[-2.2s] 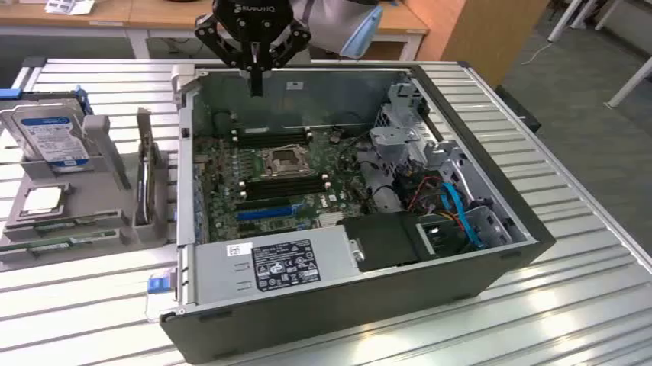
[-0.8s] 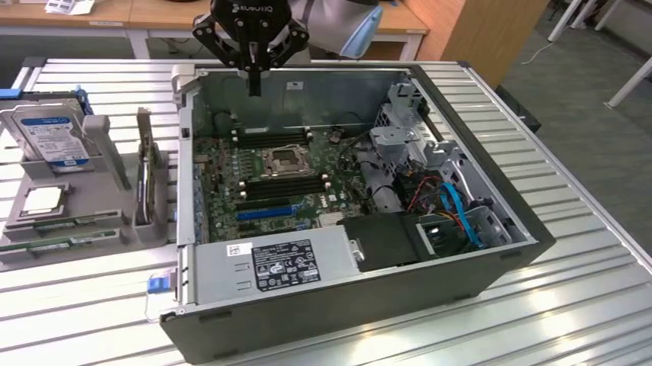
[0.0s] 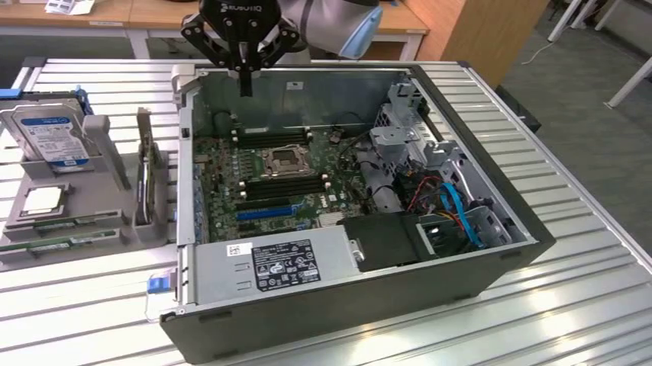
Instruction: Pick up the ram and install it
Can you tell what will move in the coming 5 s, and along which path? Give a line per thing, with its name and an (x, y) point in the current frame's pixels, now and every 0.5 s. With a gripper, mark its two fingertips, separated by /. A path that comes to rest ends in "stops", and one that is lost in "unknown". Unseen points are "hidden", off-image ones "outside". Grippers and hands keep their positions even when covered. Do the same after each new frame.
black robot gripper: (243, 96)/(250, 96) (235, 96)/(241, 96) (227, 96)/(233, 96) (219, 96)/(225, 96) (211, 96)/(217, 96) (203, 97)/(209, 97) (194, 97)/(201, 97) (186, 98)/(192, 98) (177, 99)/(183, 98) (167, 99)/(173, 98) (158, 99)/(164, 99)

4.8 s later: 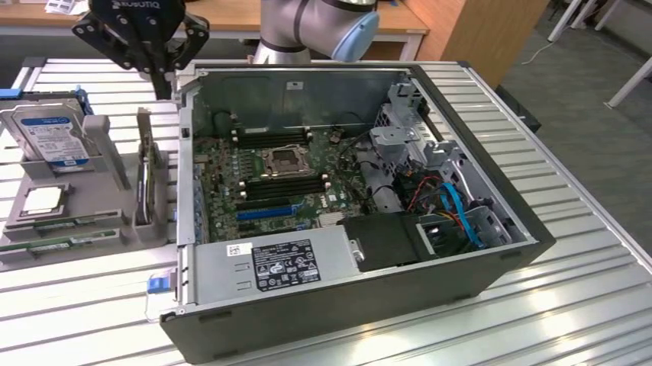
black robot gripper: (161, 99)/(167, 99) (152, 99)/(159, 99) (144, 100)/(150, 99) (135, 100)/(142, 99) (127, 100)/(134, 100) (119, 101)/(126, 100) (111, 101)/(119, 100) (102, 102)/(109, 101) (89, 102)/(97, 101) (77, 103)/(84, 102) (64, 103)/(72, 102)

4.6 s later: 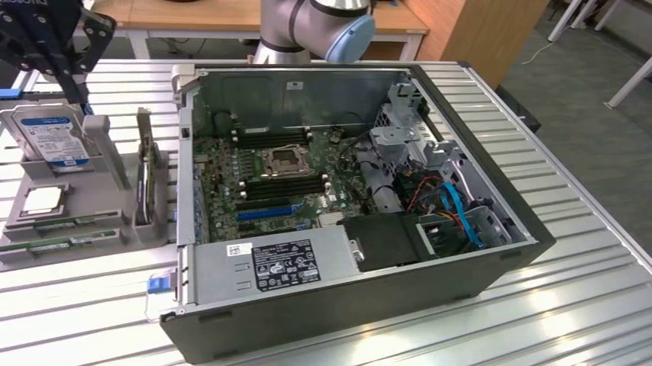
black robot gripper: (74, 103)/(81, 102) (62, 103)/(69, 102) (49, 104)/(57, 103) (37, 104)/(44, 103) (24, 105)/(32, 104) (20, 105)/(27, 104) (16, 105)/(23, 104) (11, 106)/(18, 105) (11, 107)/(18, 106) (10, 110)/(17, 109) (8, 114)/(16, 113)

